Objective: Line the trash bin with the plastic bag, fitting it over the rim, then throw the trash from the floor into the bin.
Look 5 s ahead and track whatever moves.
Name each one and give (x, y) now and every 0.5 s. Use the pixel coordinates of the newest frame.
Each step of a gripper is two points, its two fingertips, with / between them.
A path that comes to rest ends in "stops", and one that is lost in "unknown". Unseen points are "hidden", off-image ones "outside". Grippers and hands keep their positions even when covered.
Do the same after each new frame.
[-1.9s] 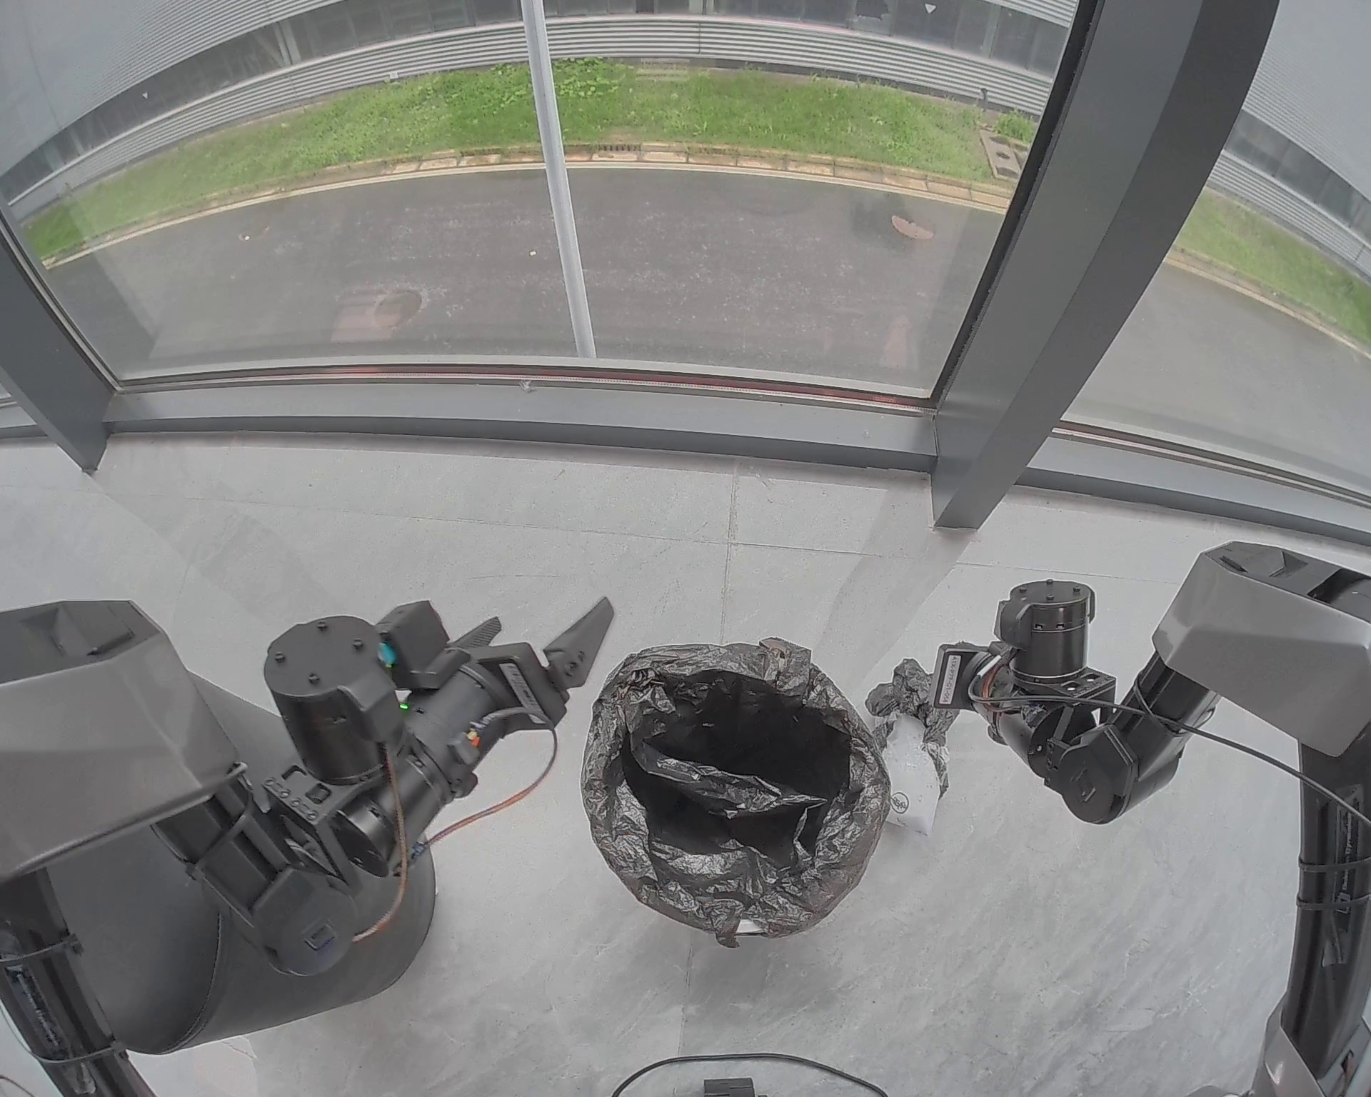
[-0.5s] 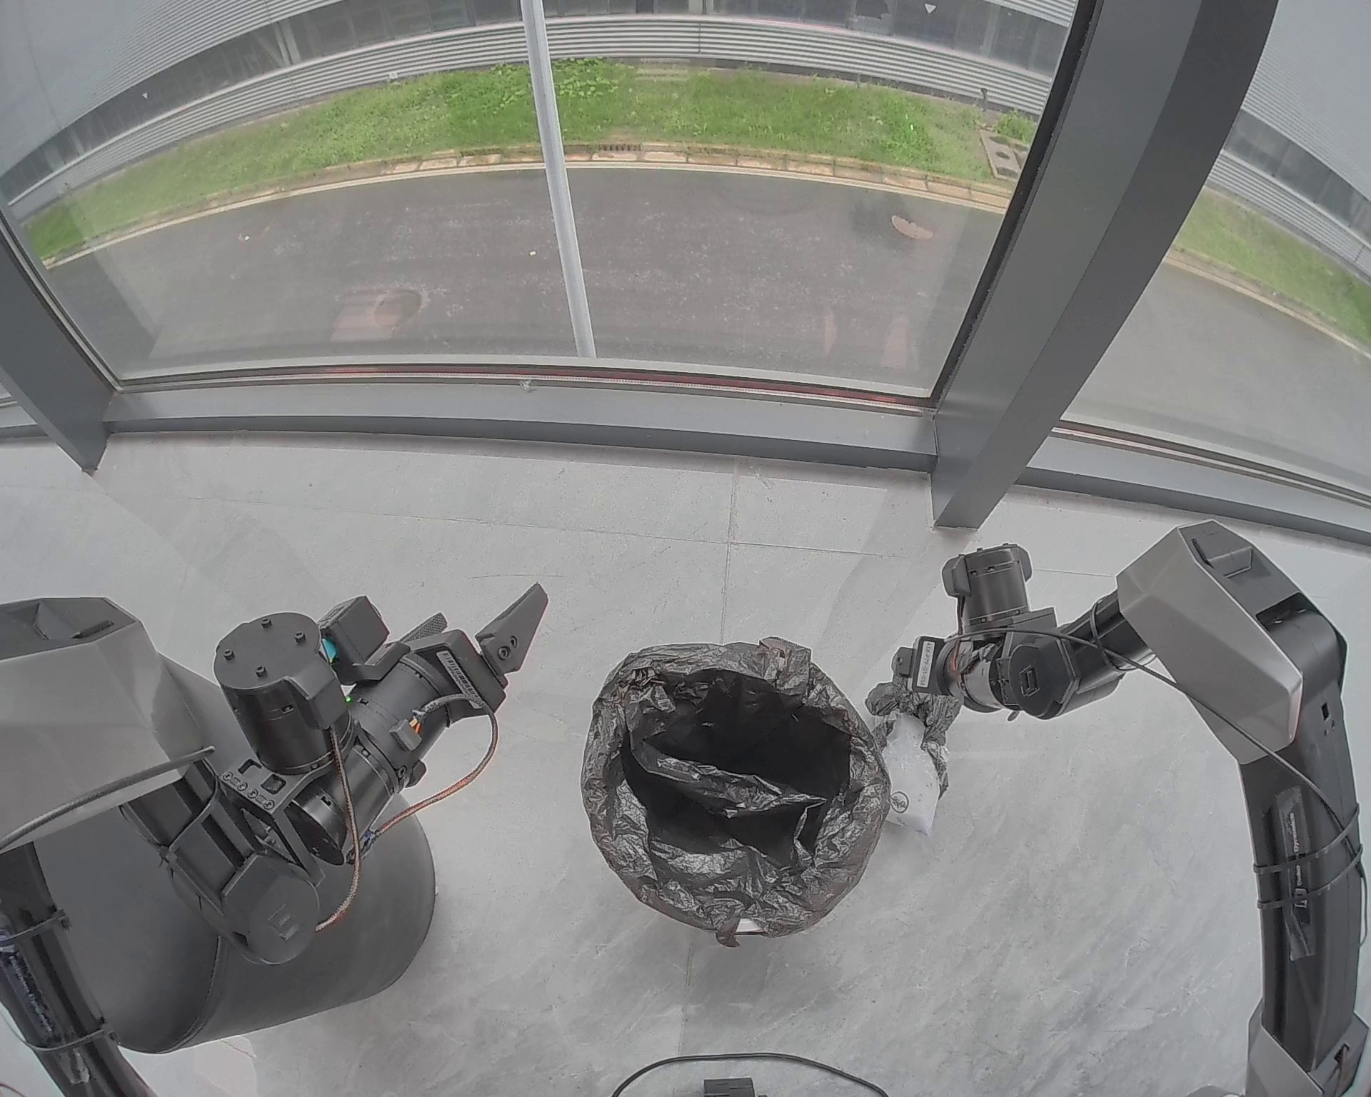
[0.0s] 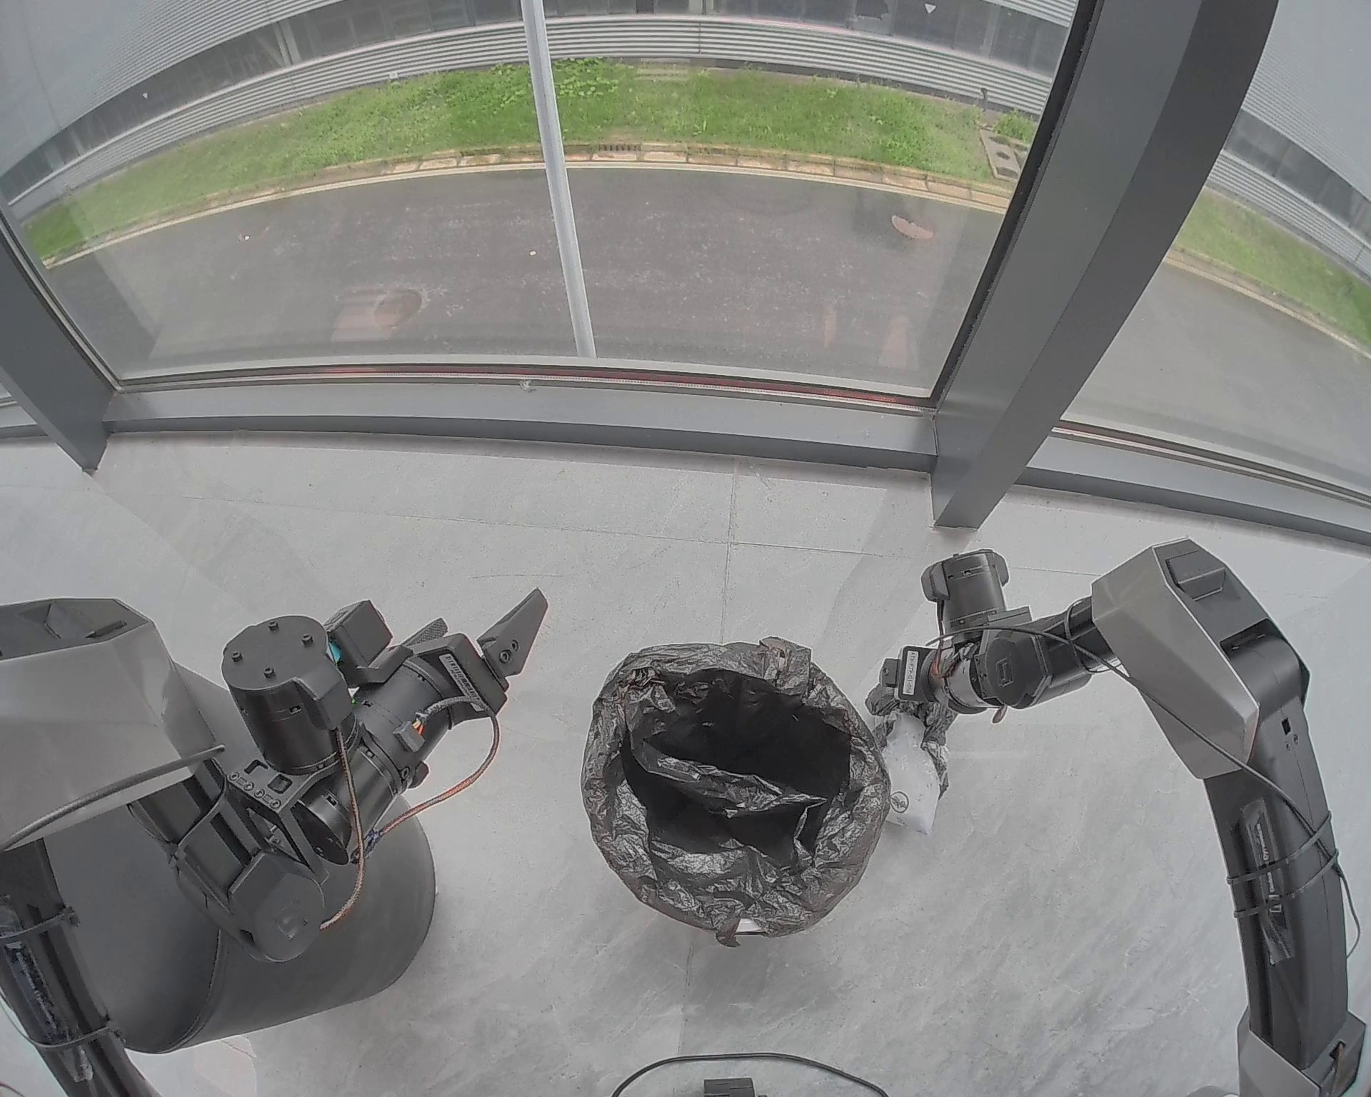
crumpled black and white plastic wrapper: (913, 739) (913, 739) (913, 739) (913, 740) (912, 728) (901, 660) (848, 643) (721, 741) (710, 789) stops
robot's left gripper: (450, 638)/(542, 613) (452, 644)/(543, 619) (452, 646)/(543, 621) (445, 641)/(534, 615) (444, 639)/(534, 612) (437, 628)/(527, 600) (423, 614)/(513, 583) (399, 610)/(502, 589) stops
robot's right gripper: (887, 683)/(967, 691) (874, 683)/(953, 690) (872, 694)/(950, 702) (884, 699)/(946, 704) (915, 695)/(919, 695) (947, 517)/(952, 518) (855, 533)/(862, 535) (700, 671)/(707, 671) (696, 728)/(703, 728) (720, 749)/(726, 749) (664, 723)/(791, 728)

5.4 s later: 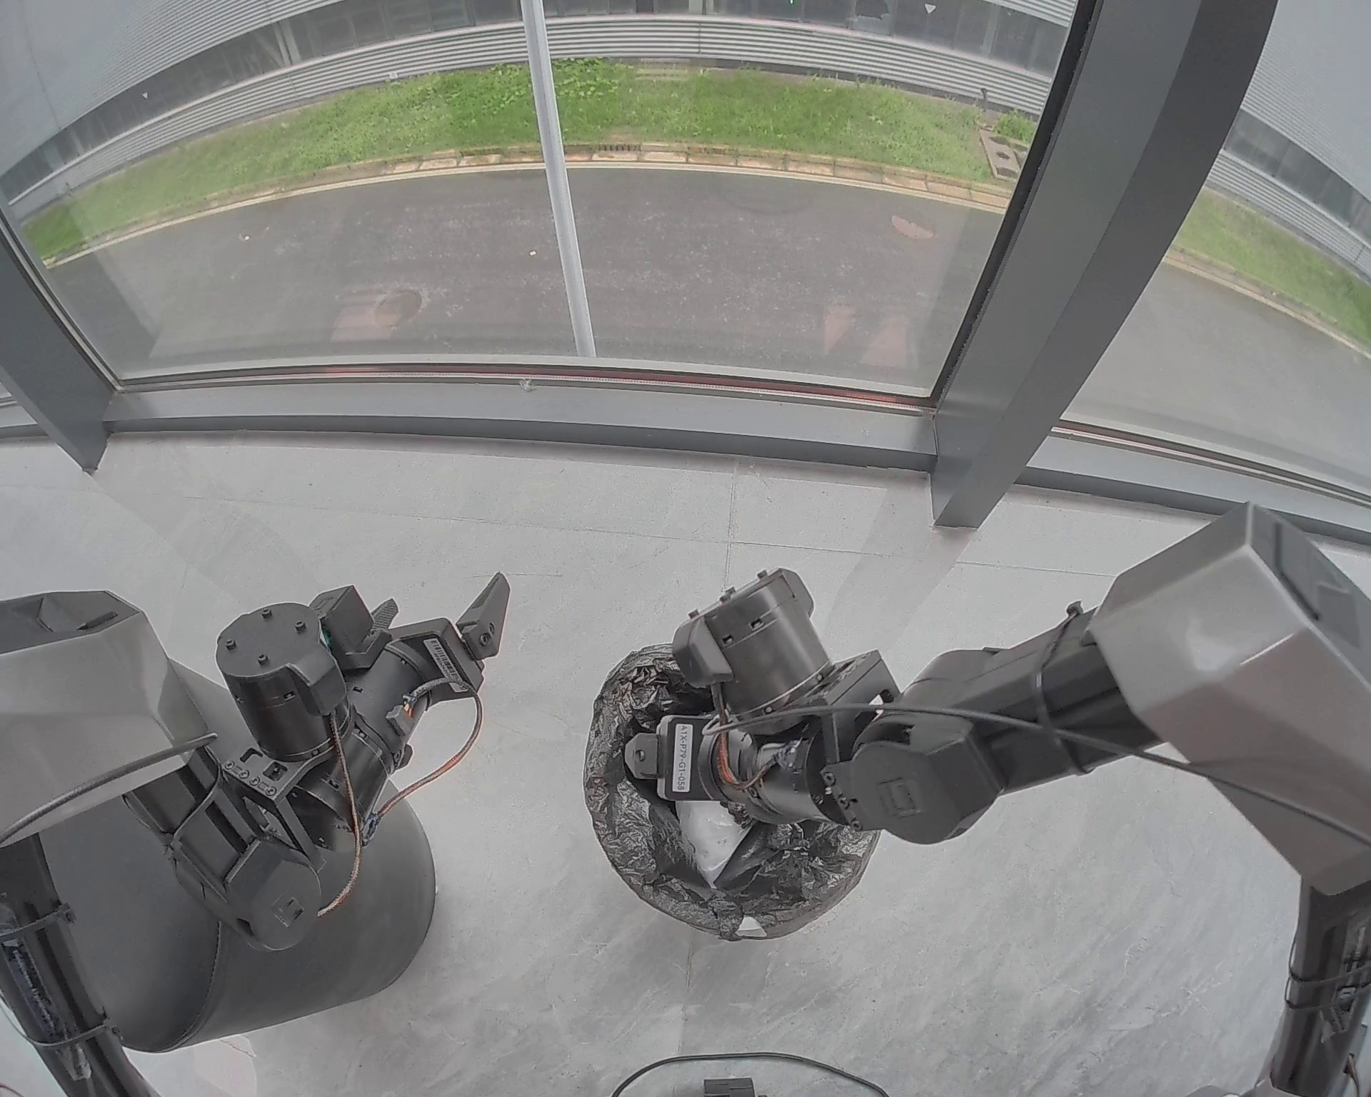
crumpled black and white plastic wrapper: (718, 795) (716, 793) (717, 794) (718, 795) (718, 781) (718, 759) (732, 761) (793, 765) (793, 769) (786, 771) (782, 767)
robot's left gripper: (404, 618)/(505, 597) (410, 625)/(511, 605) (412, 626)/(514, 606) (411, 621)/(515, 602) (410, 622)/(518, 608) (412, 628)/(520, 614) (415, 632)/(522, 618) (427, 610)/(539, 596) (393, 518)/(514, 504) (312, 633)/(426, 643) (278, 650)/(386, 662)
robot's right gripper: (638, 756)/(759, 760) (663, 750)/(766, 751) (661, 732)/(765, 735) (701, 651)/(832, 658) (910, 624)/(1022, 651) (897, 617)/(1008, 646) (892, 634)/(1004, 660) (886, 635)/(999, 661) (860, 586)/(977, 617) (912, 601)/(1025, 632) (990, 607)/(1091, 641)

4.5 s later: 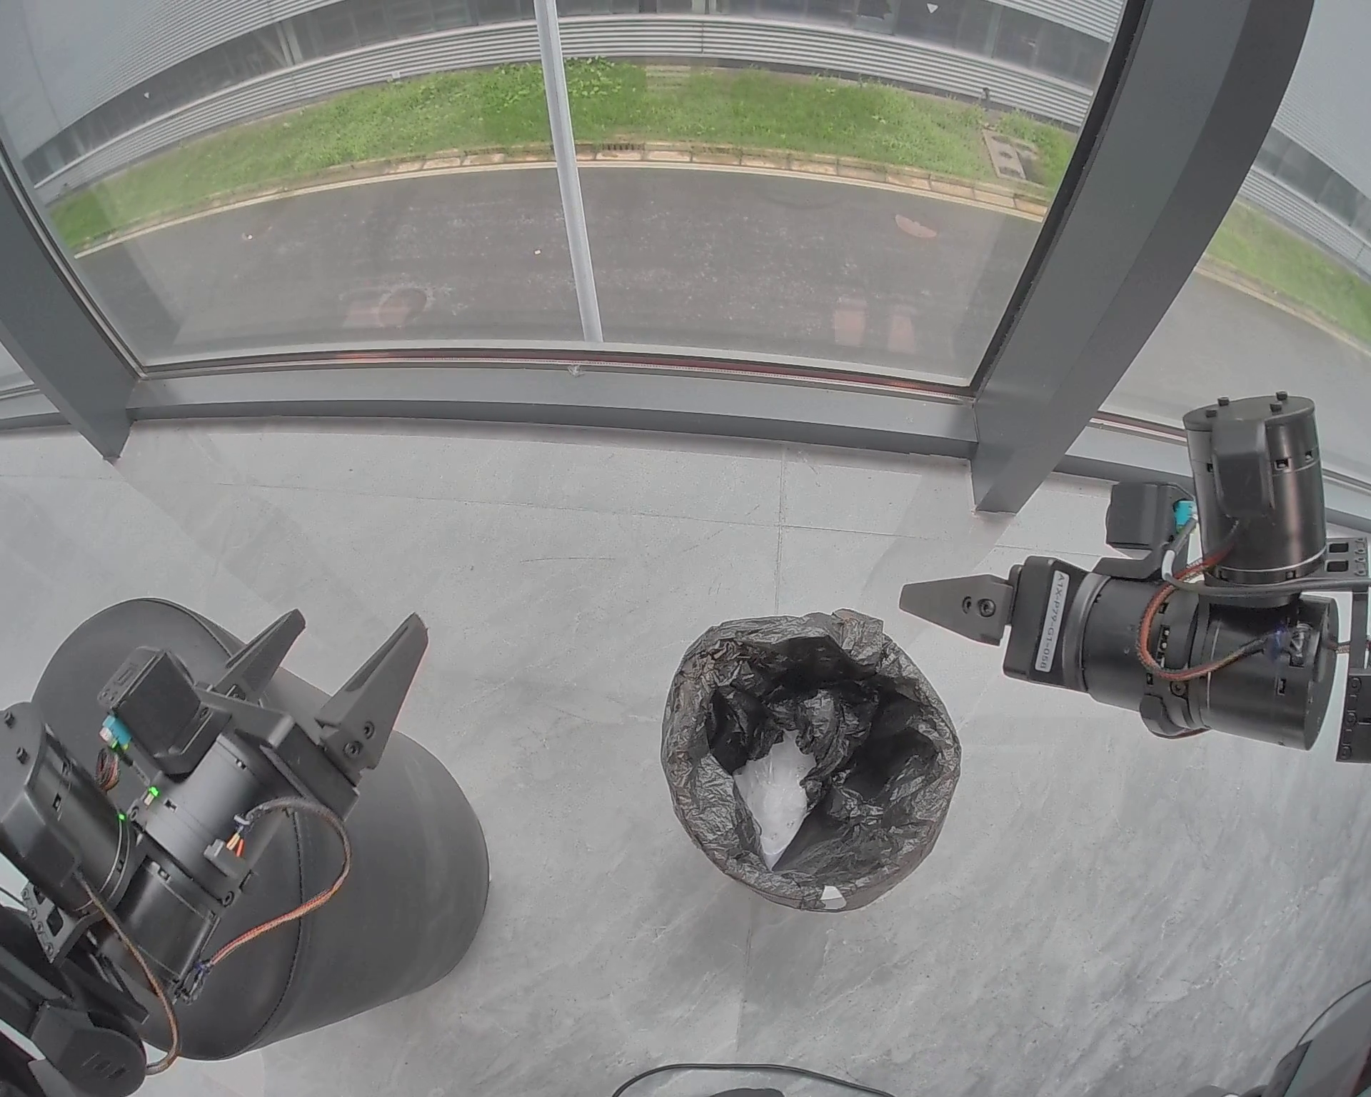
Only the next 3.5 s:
robot's left gripper: (312, 633)/(426, 643) (278, 650)/(386, 662) (271, 616)/(386, 631) (250, 646)/(373, 663) outside/(73, 713) outside/(55, 880) (27, 903)/(105, 926) (66, 920)/(150, 960)
robot's right gripper: (912, 601)/(1025, 632) (990, 607)/(1091, 641) (1060, 540)/(1157, 580) (1237, 466)/(1324, 498) outside outside (1296, 918)/outside (1288, 926)/(1363, 870)

